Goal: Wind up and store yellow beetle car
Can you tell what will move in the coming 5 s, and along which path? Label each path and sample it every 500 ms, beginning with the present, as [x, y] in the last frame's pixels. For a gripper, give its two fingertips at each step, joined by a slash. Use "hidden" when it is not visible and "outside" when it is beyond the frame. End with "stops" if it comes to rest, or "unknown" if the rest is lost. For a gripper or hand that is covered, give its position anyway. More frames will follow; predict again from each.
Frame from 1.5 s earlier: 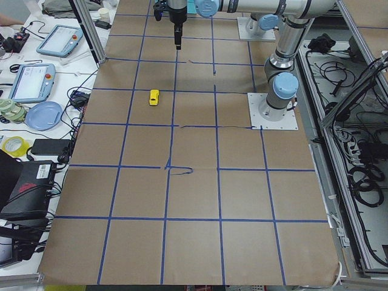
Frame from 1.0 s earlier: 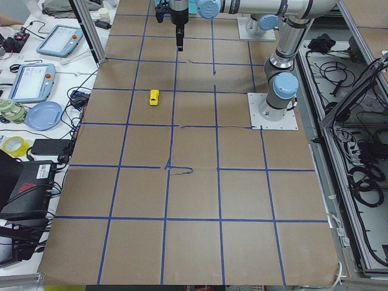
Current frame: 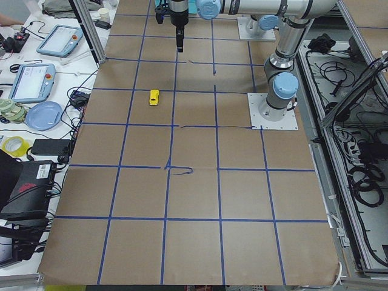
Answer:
robot's left gripper: [181, 52]/[182, 40] [182, 52]/[182, 40] [181, 52]/[182, 40] [180, 53]/[181, 41] [176, 55]/[175, 43] [174, 58]/[165, 46] [173, 67]/[158, 61] [164, 79]/[148, 76] [164, 88]/[149, 86] [164, 94]/[150, 94] [164, 96]/[151, 96]

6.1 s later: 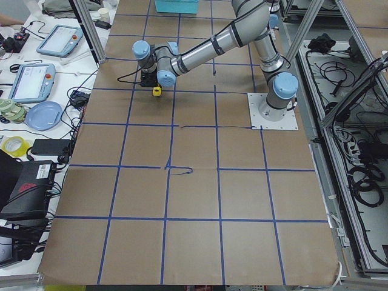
yellow beetle toy car: [157, 89] [159, 92] [158, 97] [158, 101] [157, 104] [156, 106] [156, 109] [156, 103] [160, 83] [165, 61] [169, 39]
robot's left gripper: [162, 86]/[155, 86] [162, 87]/[156, 87] [162, 93]/[155, 94] [162, 99]/[155, 99] [160, 101]/[154, 101] [160, 106]/[153, 106] [160, 107]/[154, 107] [160, 107]/[150, 108] [158, 102]/[146, 102] [154, 89]/[141, 83] [160, 69]/[152, 58]

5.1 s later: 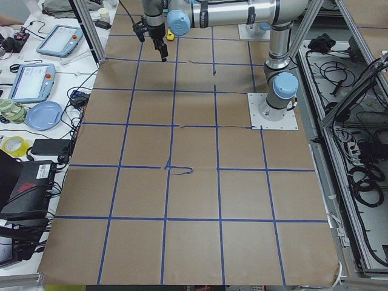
yellow beetle toy car: [170, 35] hidden hidden hidden hidden hidden hidden hidden hidden [170, 31] [167, 22]
robot's left gripper: [163, 64]/[156, 53] [171, 54]/[166, 43] [170, 58]/[169, 46] [172, 59]/[171, 46] [173, 59]/[172, 47] [173, 59]/[172, 47] [173, 59]/[172, 47] [173, 59]/[172, 47] [175, 57]/[175, 45] [179, 56]/[179, 44] [180, 57]/[179, 45]
robot's right gripper: outside outside [183, 7]/outside [183, 11]/[183, 2] [182, 14]/[179, 6] [184, 23]/[175, 17] [184, 29]/[172, 26] [177, 28]/[165, 26] [176, 32]/[164, 30] [175, 33]/[166, 32] [173, 32]/[168, 32]

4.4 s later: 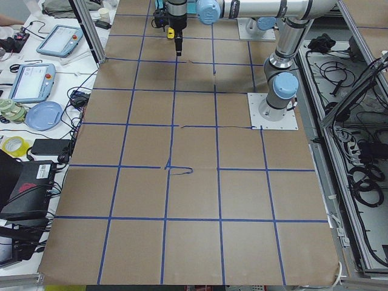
yellow beetle toy car: [171, 33] [168, 23] [165, 13] [162, 6] hidden hidden hidden hidden hidden hidden hidden
robot's right gripper: [176, 32]/[165, 31] [173, 32]/[168, 32] [169, 27]/[164, 26] [167, 7]/[162, 6] outside outside outside [181, 2]/[176, 2] [183, 0]/[174, 1] outside outside

